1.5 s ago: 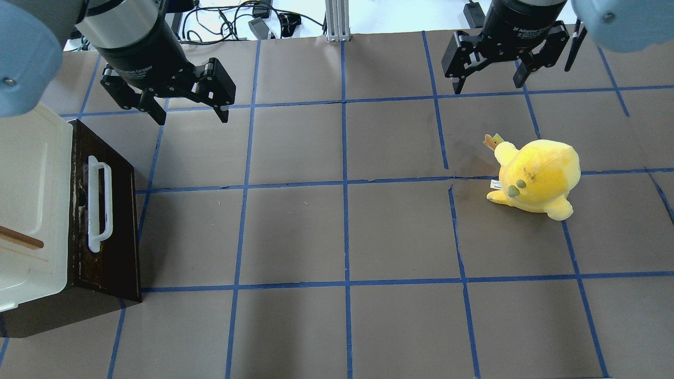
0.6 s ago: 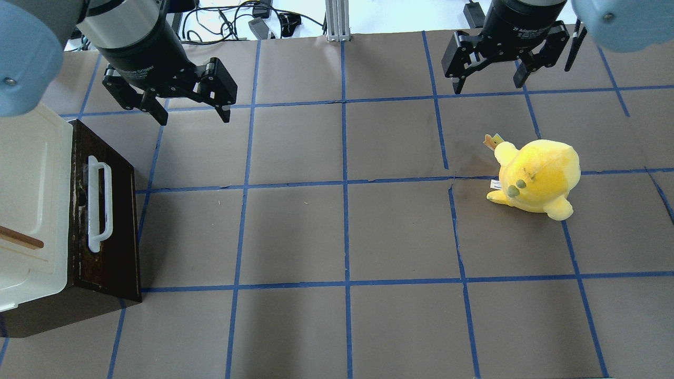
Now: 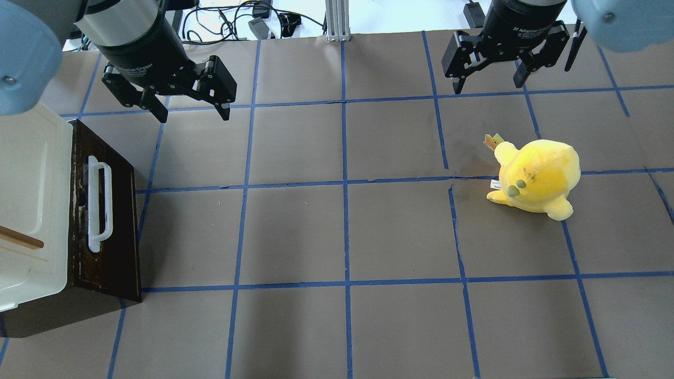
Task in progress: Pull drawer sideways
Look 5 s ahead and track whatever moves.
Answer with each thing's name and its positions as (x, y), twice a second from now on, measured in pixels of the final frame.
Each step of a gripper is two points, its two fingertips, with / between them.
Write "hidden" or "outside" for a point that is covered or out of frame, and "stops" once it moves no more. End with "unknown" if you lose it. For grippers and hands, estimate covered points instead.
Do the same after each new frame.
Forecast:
robot's left gripper: (169, 119)/(226, 116) (170, 113)/(226, 110) (184, 136)/(236, 136) (172, 181)/(220, 188) (135, 210)/(181, 224) (106, 191)/(143, 216) (107, 184)/(140, 208) (102, 182)/(132, 205) (90, 183)/(119, 206) (92, 190)/(108, 202) (98, 192)/(106, 198)

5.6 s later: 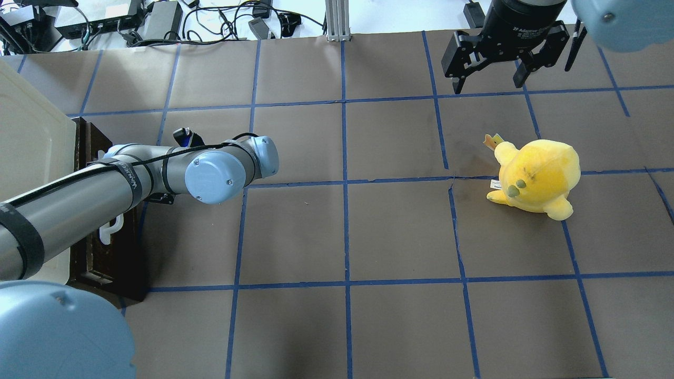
dark wooden drawer with white handle: (69, 212) (78, 209) (86, 207) (95, 205) (102, 204) (108, 203) (112, 201) (116, 201) stops
robot's left gripper: (109, 186)/(116, 192) (117, 183)/(124, 189) (125, 181)/(132, 187) (133, 178)/(140, 184) (141, 177)/(147, 184) (149, 174)/(155, 181) (153, 173)/(160, 180) (157, 172)/(164, 179) (154, 166)/(172, 185) (167, 169)/(203, 189) (190, 148)/(239, 161)

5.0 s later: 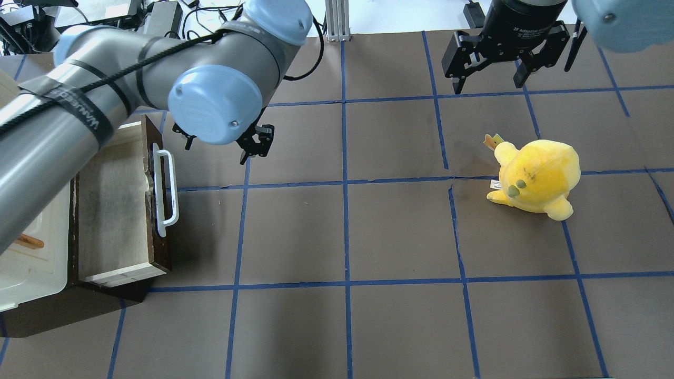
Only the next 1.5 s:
robot's left gripper: (190, 147)/(239, 160) (188, 139)/(244, 140) (160, 132)/(216, 128) (160, 133)/(215, 127)

